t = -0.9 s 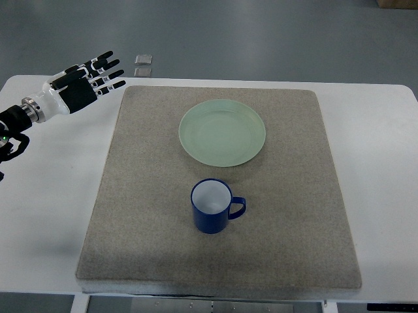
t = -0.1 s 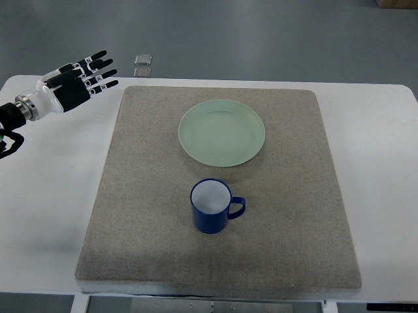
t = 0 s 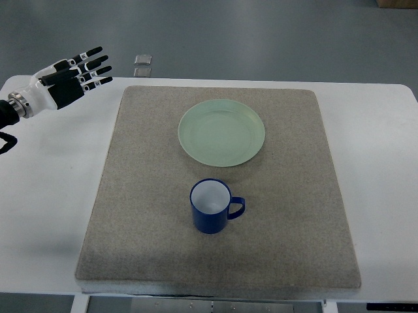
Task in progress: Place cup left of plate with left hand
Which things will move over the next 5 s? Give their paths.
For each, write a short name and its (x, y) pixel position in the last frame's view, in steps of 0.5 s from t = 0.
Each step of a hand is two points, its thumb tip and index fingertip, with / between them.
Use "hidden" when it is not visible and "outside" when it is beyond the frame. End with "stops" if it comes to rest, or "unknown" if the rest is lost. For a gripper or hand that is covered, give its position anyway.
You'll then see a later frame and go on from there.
blue mug with white interior: (215, 206) (215, 206) (215, 206) (215, 206) (215, 206) (215, 206) (215, 206) (215, 206) (215, 207) (211, 196) (171, 131)
black and white five-fingered robot hand: (100, 63)/(101, 48) (96, 105)/(99, 67) (119, 147)/(128, 101) (150, 182)/(165, 132) (181, 217)/(202, 164) (191, 218)/(214, 165) (202, 223)/(226, 170) (208, 223)/(232, 176) (209, 222)/(232, 183) (207, 206)/(229, 171) (169, 139)/(186, 102)

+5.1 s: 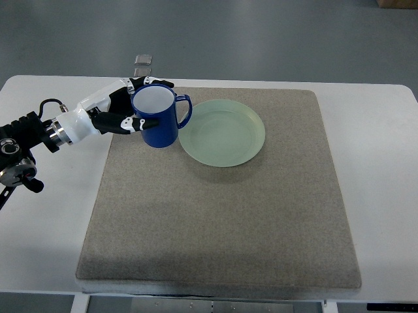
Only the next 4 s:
blue mug with white interior: (159, 115) (131, 107) (127, 116) stops
black and white five-fingered robot hand: (158, 123)/(173, 85) (136, 109)/(138, 76) (133, 115)/(131, 87) (135, 115)/(133, 87) (136, 121)/(125, 79) (112, 97)/(102, 58) (84, 70)/(83, 44) (73, 57)/(78, 41) (65, 47)/(74, 38)

